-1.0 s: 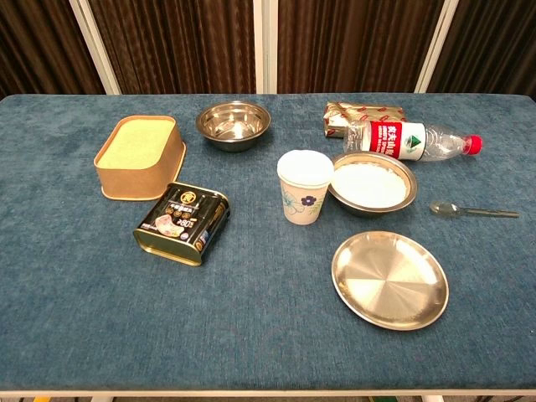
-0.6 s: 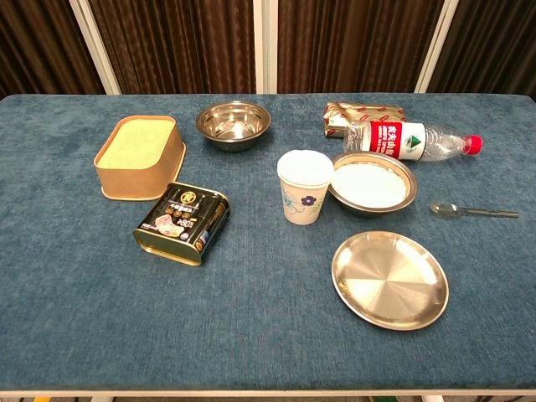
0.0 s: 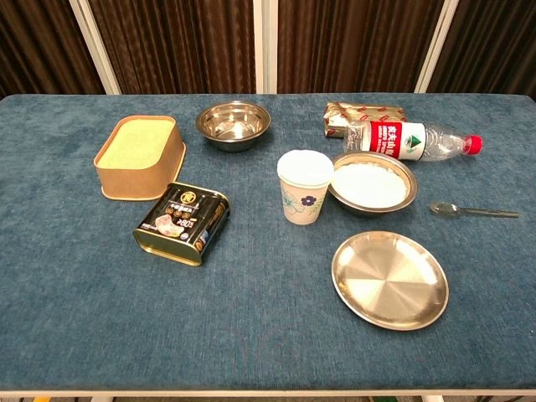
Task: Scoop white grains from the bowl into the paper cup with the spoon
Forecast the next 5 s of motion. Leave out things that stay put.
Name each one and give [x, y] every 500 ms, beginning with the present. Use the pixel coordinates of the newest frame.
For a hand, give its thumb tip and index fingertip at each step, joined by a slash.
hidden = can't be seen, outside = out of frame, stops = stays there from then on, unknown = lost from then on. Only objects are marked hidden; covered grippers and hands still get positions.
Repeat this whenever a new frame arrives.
clear plastic spoon: [471, 211] [471, 211] [471, 211] [471, 211] [473, 206] [467, 166] [423, 149] [393, 167] [377, 172] [388, 166] [399, 145]
right five-fingered robot hand: outside [497, 209]/[487, 193] [487, 215]/[477, 201] [482, 219]/[472, 206] [486, 215]/[478, 206] [484, 171]/[472, 162] [438, 148]/[427, 144] [411, 160]/[399, 158] [395, 166]/[384, 163] [404, 165]/[395, 161] [416, 148]/[405, 140]

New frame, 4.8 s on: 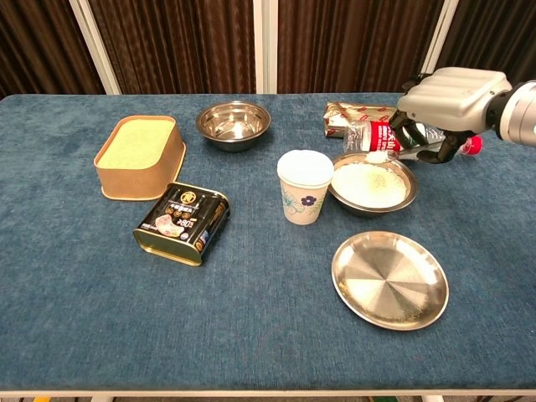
clear plastic spoon: [402, 152] [395, 133] [345, 136] [325, 142] [314, 131] [312, 125] [310, 135] [333, 135] [363, 169] [383, 230] [384, 249]
right five-fingered robot hand: [418, 156]/[408, 147] [413, 137]/[401, 128] [363, 134]/[351, 129] [342, 131]/[331, 129] [328, 130]/[316, 123] [326, 124]/[314, 118] [324, 132]/[312, 126] [350, 132]/[337, 126] [381, 168]/[366, 161] [396, 224]/[382, 216] outside

